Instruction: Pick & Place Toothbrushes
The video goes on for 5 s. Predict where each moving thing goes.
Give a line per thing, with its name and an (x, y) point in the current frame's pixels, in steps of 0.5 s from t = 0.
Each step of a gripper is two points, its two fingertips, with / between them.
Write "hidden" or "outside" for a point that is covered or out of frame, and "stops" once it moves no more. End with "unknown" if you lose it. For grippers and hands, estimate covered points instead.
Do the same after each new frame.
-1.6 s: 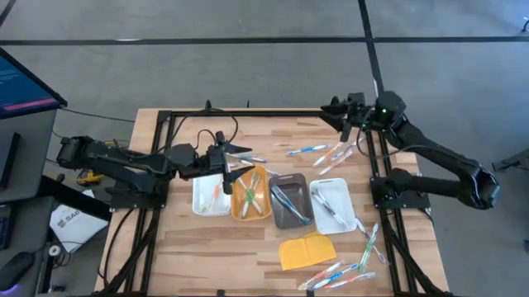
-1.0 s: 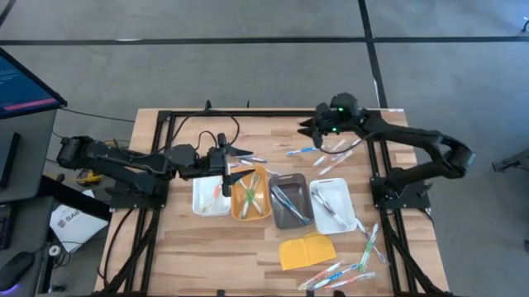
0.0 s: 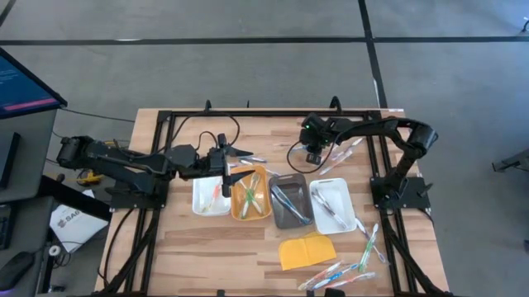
blue wrapped toothbrush: (308, 149) (307, 143) (305, 137) (302, 139) (293, 173) (286, 201) stops
robot's right gripper: (308, 148)/(309, 143) (309, 147)/(310, 143) (312, 146)/(313, 145) (304, 133)/(304, 133) (291, 153)/(291, 153) (292, 197)/(292, 197) (291, 193)/(291, 193) (292, 194)/(292, 194) (296, 193)/(296, 193) (293, 195)/(294, 194) (290, 197)/(293, 193)

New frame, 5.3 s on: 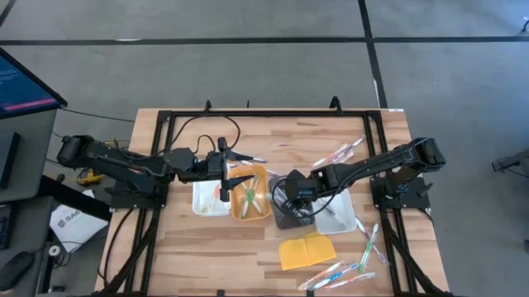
robot's right gripper: (289, 201)/(292, 198) (285, 206)/(288, 202) (286, 210)/(291, 199) (286, 210)/(291, 200) (289, 206)/(290, 203) (288, 203)/(288, 203) (293, 197)/(294, 196) (292, 196)/(292, 195) (292, 201)/(296, 198) (287, 203)/(294, 192) (314, 180)/(321, 169)

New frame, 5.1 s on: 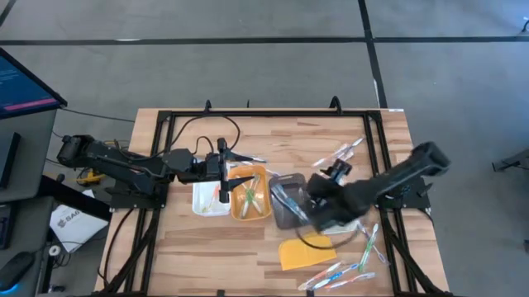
white tray with black toothbrushes: (333, 205) (333, 205) (333, 205) (333, 205) (335, 218) (333, 212) (332, 206) (331, 200) stops
robot's left gripper: (254, 160)/(254, 177) (253, 167)/(253, 183) (253, 169)/(253, 185) (253, 169)/(253, 185) (253, 169)/(253, 185) (253, 170)/(253, 186) (253, 168)/(253, 185) (253, 169)/(253, 185) (253, 169)/(253, 185) (253, 175)/(253, 191) (254, 174)/(253, 190)
robot's right gripper: (313, 182)/(320, 170) (312, 216)/(313, 201) (309, 246)/(308, 231) (314, 268)/(310, 254) (329, 278)/(325, 271) (319, 265)/(319, 265) (328, 249)/(328, 249) (317, 231)/(317, 231) (323, 259)/(323, 259) (318, 271)/(317, 266) (317, 278)/(314, 268)

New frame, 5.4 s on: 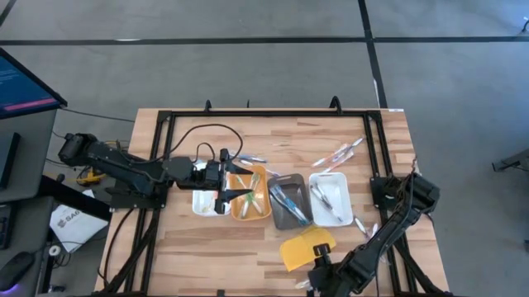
orange wrapped toothbrush: (320, 277) (319, 273) (318, 269) (317, 266) (312, 260) (307, 246) (318, 223) (299, 214) (269, 215) (265, 198) (262, 184)
robot's left gripper: (254, 174)/(253, 190) (254, 174)/(253, 190) (253, 174)/(253, 190) (253, 174)/(253, 190) (253, 174)/(253, 190) (253, 174)/(253, 190) (253, 177)/(252, 194) (251, 194)/(245, 211) (250, 196)/(243, 213) (252, 183)/(249, 200) (259, 178)/(257, 194)
robot's right gripper: (317, 282)/(315, 271) (323, 281)/(320, 272) (321, 274)/(320, 268) (320, 265)/(320, 264) (314, 261)/(314, 261) (305, 248)/(305, 248) (317, 221)/(317, 221) (302, 207)/(302, 207) (270, 216)/(270, 216) (267, 192)/(267, 192) (263, 184)/(263, 184)

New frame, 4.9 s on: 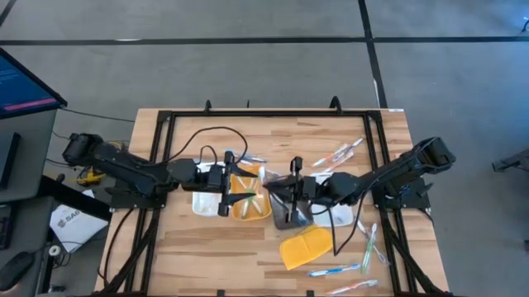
orange wrapped toothbrush: (262, 185) (260, 181) (259, 177) (258, 174) (258, 174) (255, 173) (241, 162) (224, 174) (217, 186) (216, 190) (214, 191)
robot's left gripper: (258, 178)/(256, 194) (261, 175)/(260, 192) (262, 172)/(261, 184) (262, 178)/(261, 184) (265, 177)/(265, 183) (266, 182)/(266, 183) (243, 173)/(243, 174) (220, 194)/(220, 194) (203, 203)/(203, 203) (204, 194)/(207, 196) (206, 194)/(209, 195)
robot's right gripper: (263, 186)/(263, 186) (262, 181)/(262, 181) (262, 180)/(262, 180) (261, 175)/(261, 175) (261, 174)/(261, 174) (261, 180)/(261, 178) (265, 187)/(266, 172) (281, 185)/(282, 169) (282, 188)/(283, 171) stops

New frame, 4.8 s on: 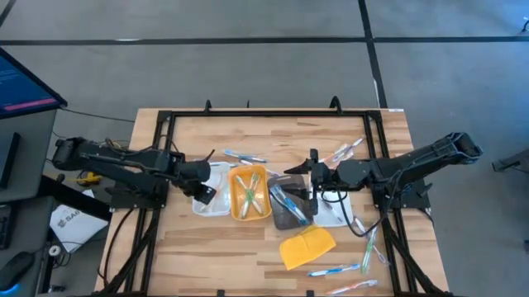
robot's left gripper: (204, 197)/(207, 198) (208, 195)/(209, 196) (212, 209)/(212, 209) (215, 197)/(215, 197) (223, 190)/(223, 190) (230, 213)/(230, 213) (231, 225)/(231, 225) stops
robot's right gripper: (283, 190)/(284, 173) (293, 193)/(293, 176) (299, 201)/(297, 183) (302, 205)/(300, 187) (320, 210)/(320, 196) (350, 233)/(353, 221) (366, 253)/(374, 243) (365, 257)/(372, 250) (366, 260)/(373, 252) (367, 258)/(369, 256) (377, 245)/(377, 245)

